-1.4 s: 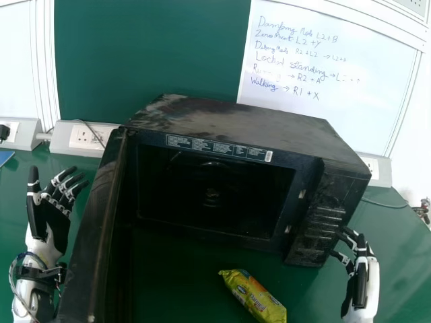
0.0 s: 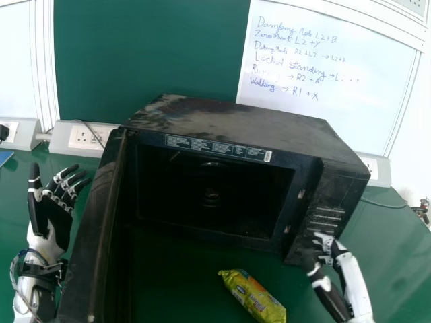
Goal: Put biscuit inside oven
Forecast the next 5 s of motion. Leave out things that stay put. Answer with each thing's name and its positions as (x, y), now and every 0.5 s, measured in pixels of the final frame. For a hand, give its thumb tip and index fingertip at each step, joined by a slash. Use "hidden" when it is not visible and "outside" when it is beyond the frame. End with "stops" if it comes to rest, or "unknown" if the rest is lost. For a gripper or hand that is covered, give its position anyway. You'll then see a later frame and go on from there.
left robot hand: (34, 164)/(77, 166) (34, 163)/(77, 165) (34, 162)/(77, 164) (34, 161)/(77, 163) (33, 160)/(77, 162) (33, 157)/(78, 161) (34, 155)/(79, 159) stops
right robot hand: (305, 251)/(312, 240) (278, 272)/(296, 245) (251, 294)/(280, 250) (236, 312)/(266, 262) (235, 317)/(261, 269) (235, 319)/(262, 273) (236, 322)/(261, 281) (235, 322)/(251, 289) (235, 322)/(252, 288) (235, 322)/(255, 287) (236, 322)/(263, 284)

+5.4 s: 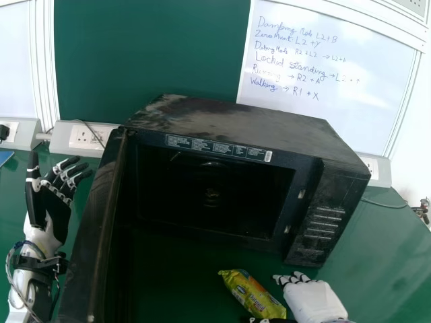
right robot hand: (241, 321)/(273, 278) (241, 321)/(275, 279) (241, 322)/(277, 281) (240, 322)/(275, 281) (239, 322)/(272, 281) (237, 322)/(268, 283) (234, 322)/(265, 284) (232, 319)/(263, 279) (231, 312)/(260, 271) (238, 305)/(257, 273) (239, 303)/(258, 274)

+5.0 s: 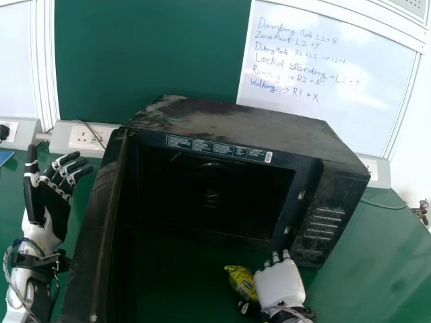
yellow biscuit packet: (252, 295) (251, 295) (251, 295) (251, 295) (251, 294) (248, 292) (244, 291) (242, 292) (240, 292) (238, 295) (238, 296)
right robot hand: (239, 303)/(258, 274) (239, 303)/(257, 274) (239, 302)/(256, 275) (239, 302)/(255, 276) (239, 301)/(255, 275) (235, 299)/(253, 274) (231, 298)/(249, 272) (227, 296)/(247, 271) (223, 295)/(244, 270) (222, 301)/(240, 275) (224, 304)/(242, 276)

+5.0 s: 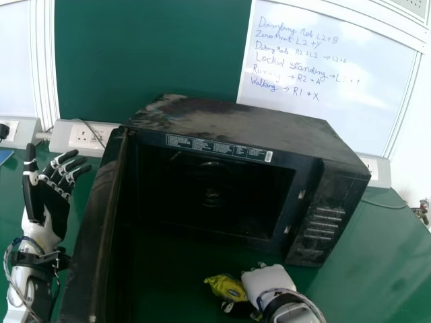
yellow biscuit packet: (238, 296) (239, 296) (239, 295) (239, 294) (240, 292) (242, 291) (244, 289) (242, 288) (240, 287) (237, 285) (235, 277)
right robot hand: (224, 304)/(242, 276) (226, 305)/(243, 276) (227, 304)/(243, 275) (226, 302)/(243, 274) (226, 299)/(244, 273) (228, 296)/(246, 272) (229, 293)/(247, 271) (227, 291)/(246, 270) (224, 289)/(244, 268) (220, 287)/(241, 266) (217, 277)/(239, 257)

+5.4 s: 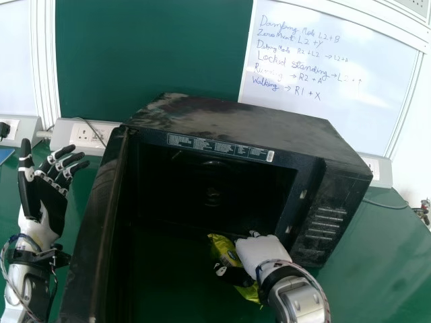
yellow biscuit packet: (234, 266) (232, 254) (228, 244) (224, 232) (221, 219) (219, 212) (218, 205) (218, 198) (220, 194) (221, 191) (221, 188)
right robot hand: (215, 266)/(237, 246) (213, 254)/(235, 233) (209, 243)/(230, 222) (206, 230)/(228, 210) (203, 217)/(225, 198) (202, 208)/(223, 190) (200, 201)/(222, 184) (200, 193)/(222, 178) (202, 189)/(224, 175) (205, 186)/(225, 172) (205, 183)/(225, 170)

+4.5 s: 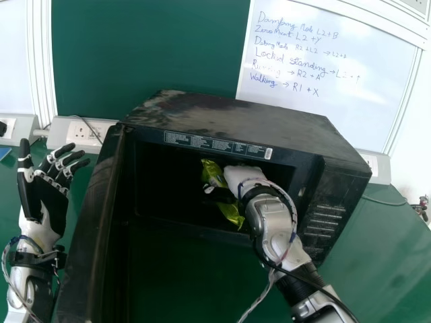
yellow biscuit packet: (221, 191) (221, 188) (221, 186) (221, 184) (220, 184) (205, 207) (207, 205) (209, 203) stops
right robot hand: (205, 186)/(225, 172) (205, 183)/(225, 170) (205, 180)/(226, 168) (205, 178)/(226, 166) (203, 178)/(225, 166) (197, 185)/(218, 164) (192, 183)/(215, 163) (187, 181)/(212, 162) (189, 186)/(213, 168) (191, 190)/(212, 172) (195, 198)/(220, 178)

